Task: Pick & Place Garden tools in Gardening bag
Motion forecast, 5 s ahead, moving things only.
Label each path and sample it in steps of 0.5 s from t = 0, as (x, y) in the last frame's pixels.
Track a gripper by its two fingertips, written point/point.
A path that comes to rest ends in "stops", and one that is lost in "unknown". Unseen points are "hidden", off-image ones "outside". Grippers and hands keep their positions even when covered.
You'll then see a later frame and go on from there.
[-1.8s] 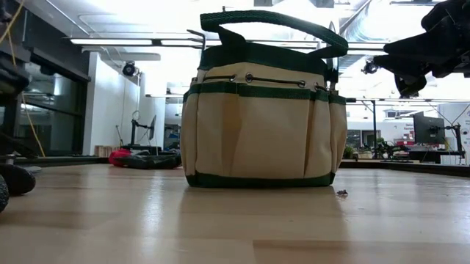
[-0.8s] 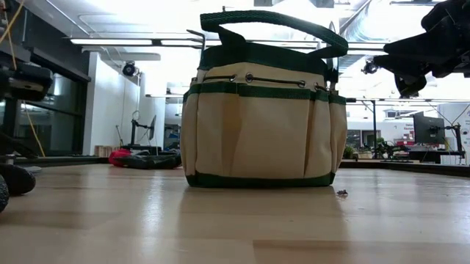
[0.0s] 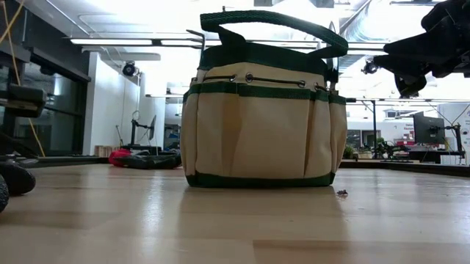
green-handled pruning shears: hidden hidden hidden hidden (31, 122) (93, 38) (124, 6) hidden hidden (270, 3) (272, 12)
robot's left gripper: outside outside outside outside (59, 119)/(50, 121) (137, 0)/outside outside outside outside outside outside

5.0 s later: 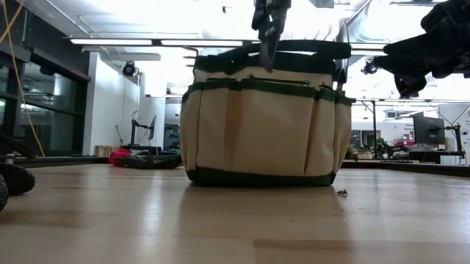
green-handled pruning shears: (272, 12) (263, 27) (264, 39) (271, 50) (272, 60) (272, 65) (270, 74) (269, 82) (273, 81) (277, 81) (279, 81)
robot's left gripper: outside outside outside (280, 15)/(287, 12) (280, 26)/(288, 24) (280, 34)/(287, 32) (281, 38)/(299, 32) (269, 36)/(297, 29) (267, 21)/(314, 3) (269, 8)/outside outside

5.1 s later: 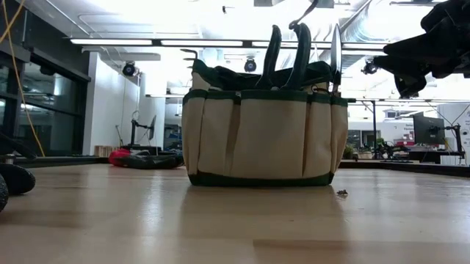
robot's left gripper: outside outside outside outside outside outside outside outside (162, 18)/outside (139, 6)/outside (119, 20)/outside
robot's right gripper: (383, 53)/(375, 62) (383, 53)/(375, 62) (383, 53)/(375, 62) (383, 54)/(374, 63) (383, 54)/(374, 63) (383, 54)/(374, 63) (383, 54)/(374, 62) (383, 56)/(374, 65) (382, 63)/(373, 71) stops

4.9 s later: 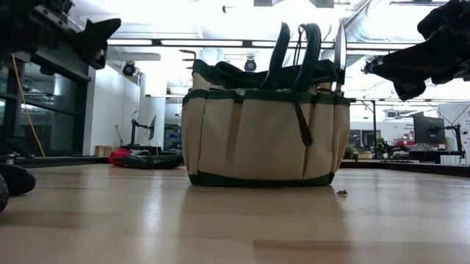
robot's left gripper: (122, 18)/outside outside outside outside outside (78, 2)/outside (77, 36)/(1, 6) (75, 50)/outside (75, 50)/outside (75, 50)/outside (72, 65)/outside
robot's right gripper: (382, 63)/(373, 71) (382, 63)/(373, 71) (382, 63)/(373, 71) (382, 63)/(373, 71) (381, 64)/(373, 71) (389, 56)/(378, 67) (412, 28)/(400, 49) (411, 1)/(402, 19) (411, 25)/(411, 35) (458, 67)/(458, 67) outside

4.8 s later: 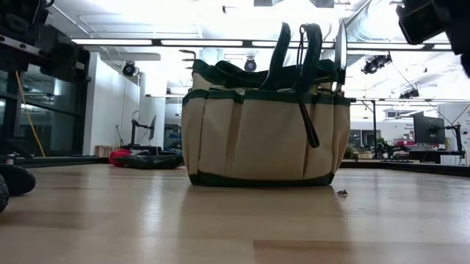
robot's left gripper: (74, 57)/outside (84, 70)/(20, 49) (124, 87)/(99, 75) (128, 90)/(109, 79) stops
robot's right gripper: (462, 49)/(462, 49) outside outside outside outside outside outside outside outside outside outside

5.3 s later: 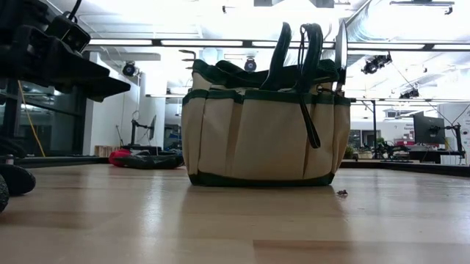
dark pruning shears with wrist strap: hidden hidden hidden (429, 76) (360, 22) (319, 1) hidden (241, 1) (249, 7) (257, 36) (273, 58)
robot's right gripper: outside outside outside outside (387, 19)/(387, 22) outside outside outside outside (279, 36)/(279, 40) (307, 57)/(308, 60)

